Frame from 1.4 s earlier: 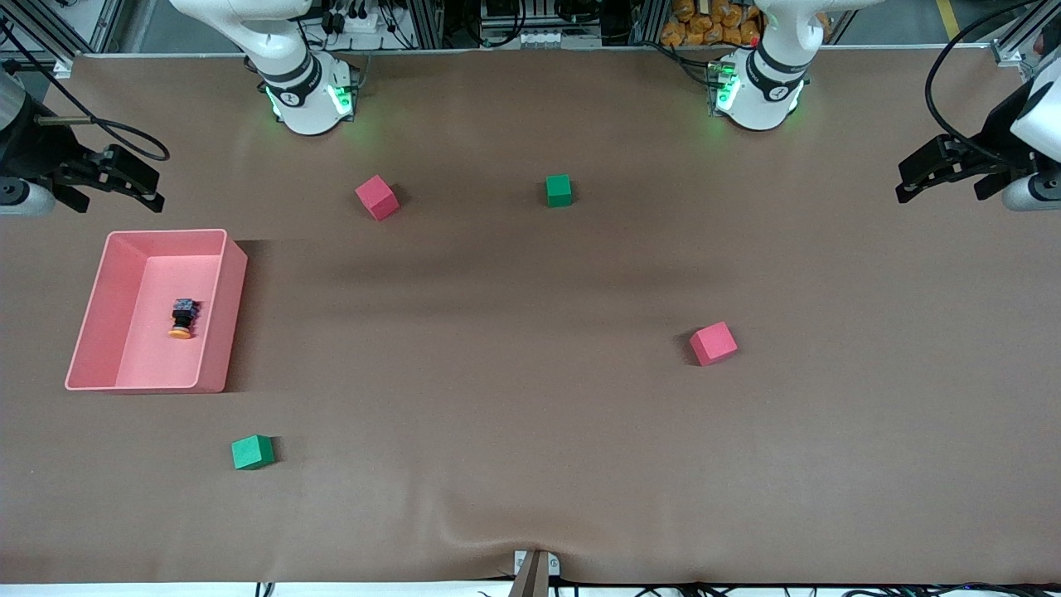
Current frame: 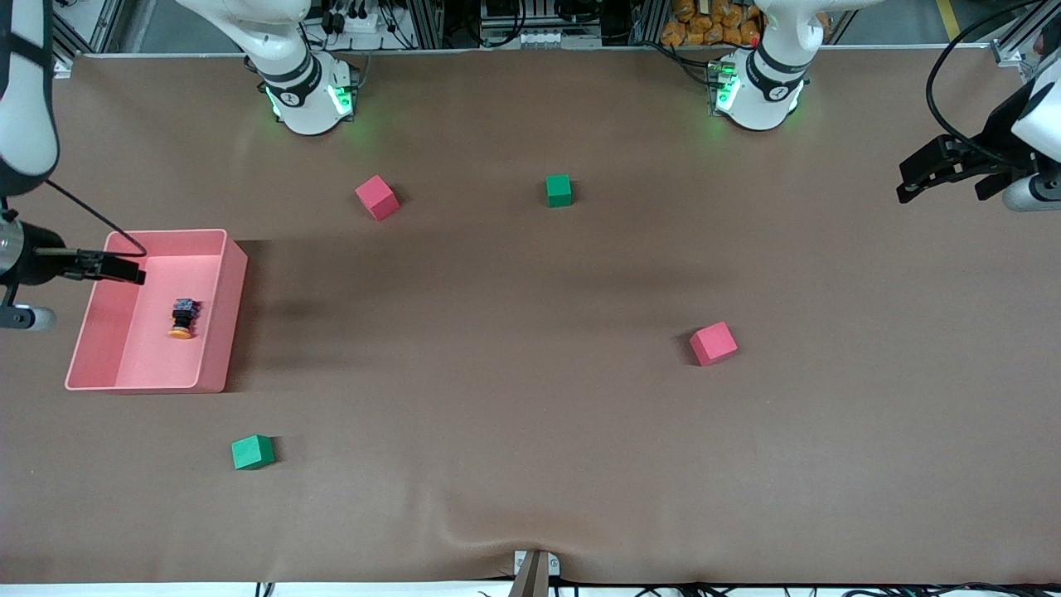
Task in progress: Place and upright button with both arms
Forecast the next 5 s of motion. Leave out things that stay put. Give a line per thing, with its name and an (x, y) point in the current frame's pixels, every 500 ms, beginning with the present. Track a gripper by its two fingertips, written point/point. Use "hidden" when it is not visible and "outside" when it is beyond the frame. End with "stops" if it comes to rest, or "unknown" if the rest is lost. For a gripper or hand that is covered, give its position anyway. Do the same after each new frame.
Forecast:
black push button with orange cap: (182, 317) (182, 317) (182, 317) (182, 317) (182, 317) (179, 317) (163, 318) (147, 317) (212, 323) (361, 327) (484, 322)
robot's left gripper: (903, 198)/(975, 194) (899, 200)/(971, 195) (890, 204)/(961, 200) (882, 203)/(953, 201) (880, 206)/(951, 203) (882, 206)/(953, 203) (882, 206)/(953, 203) (881, 207)/(951, 204) (881, 207)/(951, 205) (877, 209)/(947, 207) (866, 222)/(933, 220)
robot's right gripper: (84, 274)/(140, 278) (88, 302)/(136, 304) (123, 308)/(166, 308) (145, 315)/(186, 315) (156, 320)/(195, 320) (168, 322)/(194, 322) (161, 326)/(177, 325) (132, 323)/(148, 322) (200, 332)/(218, 332) (361, 336)/(379, 338) (486, 333)/(502, 333)

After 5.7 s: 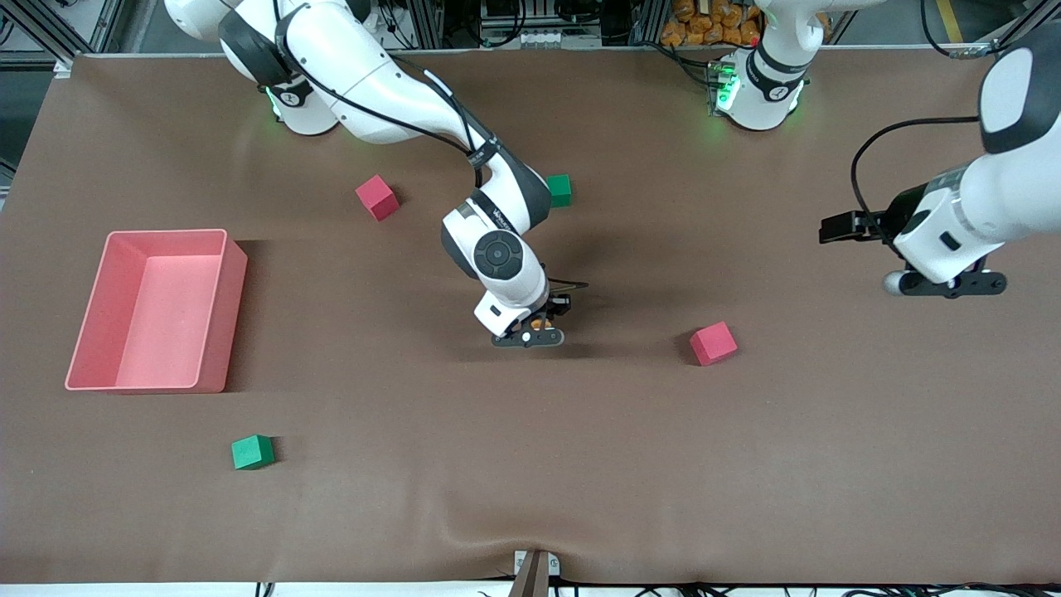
robot's left gripper: (823, 238)/(881, 237) (764, 237)/(820, 236) (697, 243)/(752, 237) (659, 266)/(712, 260) (576, 286)/(624, 278) (540, 296)/(585, 288) (532, 304)/(576, 299) (531, 304)/(572, 299) (533, 304)/(570, 301) (531, 304)/(563, 302) (537, 305)/(558, 304)
robot's right gripper: (535, 316)/(551, 315) (532, 321)/(562, 318) (511, 339)/(556, 337) (382, 359)/(431, 371) (235, 347)/(292, 357) (136, 313)/(196, 329) (70, 237)/(135, 253) (86, 213)/(149, 227) (82, 217)/(150, 223) (82, 216)/(152, 217) (75, 210)/(148, 208)

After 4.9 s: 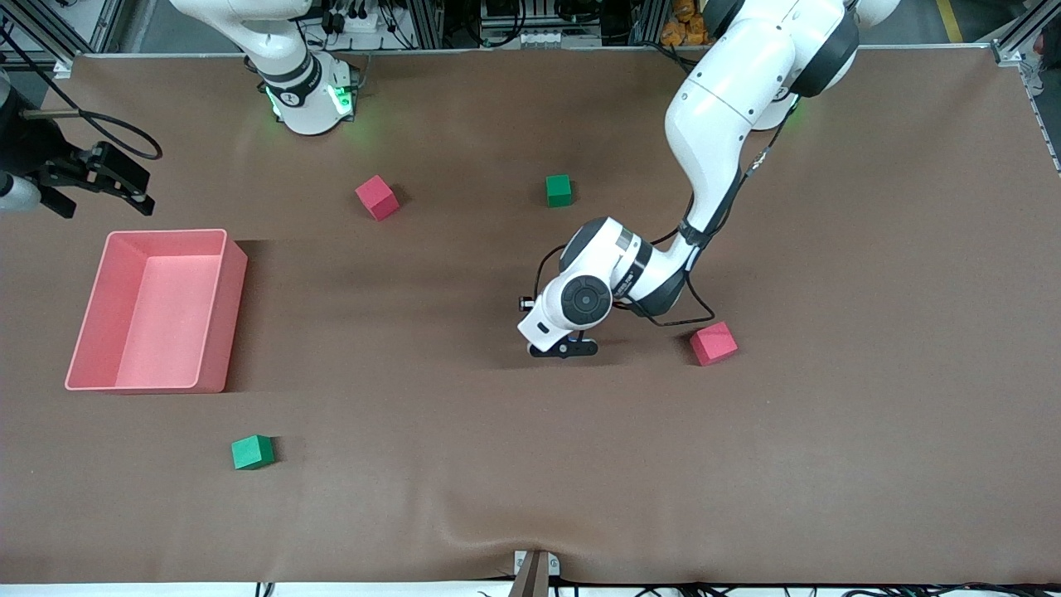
black push button with orange cap: hidden hidden (524, 342) (499, 347) (489, 345) (479, 343) stops
robot's left gripper: (537, 305)/(558, 304) (533, 310)/(552, 310) (508, 332)/(528, 331) (489, 341)/(509, 340) (482, 342)/(502, 342) (474, 344)/(494, 345) (473, 342)/(492, 343) (474, 341)/(494, 342) (462, 326)/(505, 330) (445, 308)/(488, 307) (450, 267)/(492, 255)

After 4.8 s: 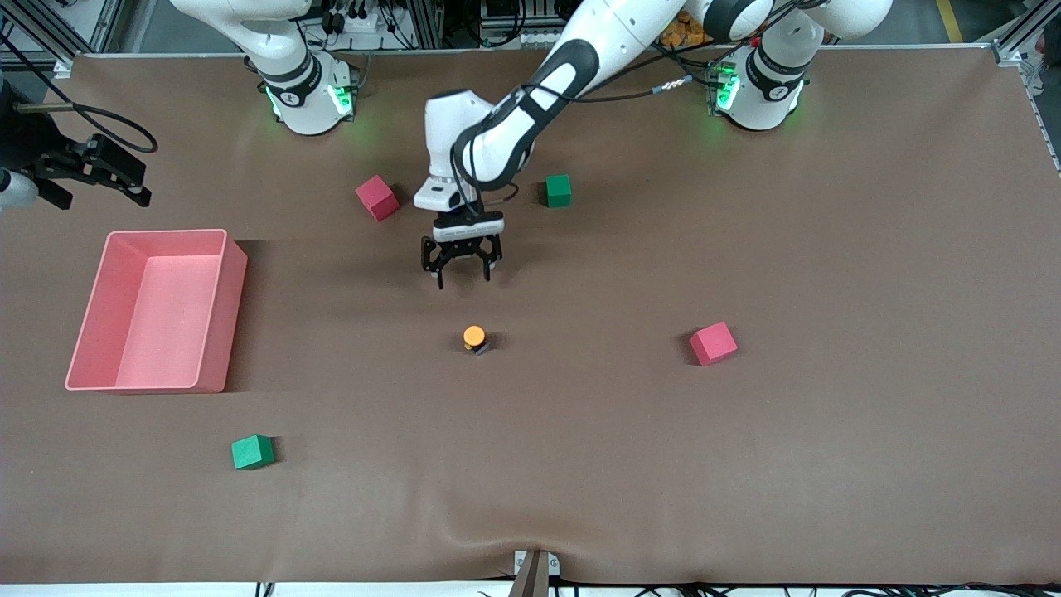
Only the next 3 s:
robot's left gripper: (443, 287)/(485, 279) (455, 243)/(499, 227) (519, 227)/(573, 205) (658, 244)/(717, 221) (821, 253)/(887, 240) (923, 235)/(996, 229) (909, 196)/(980, 192)

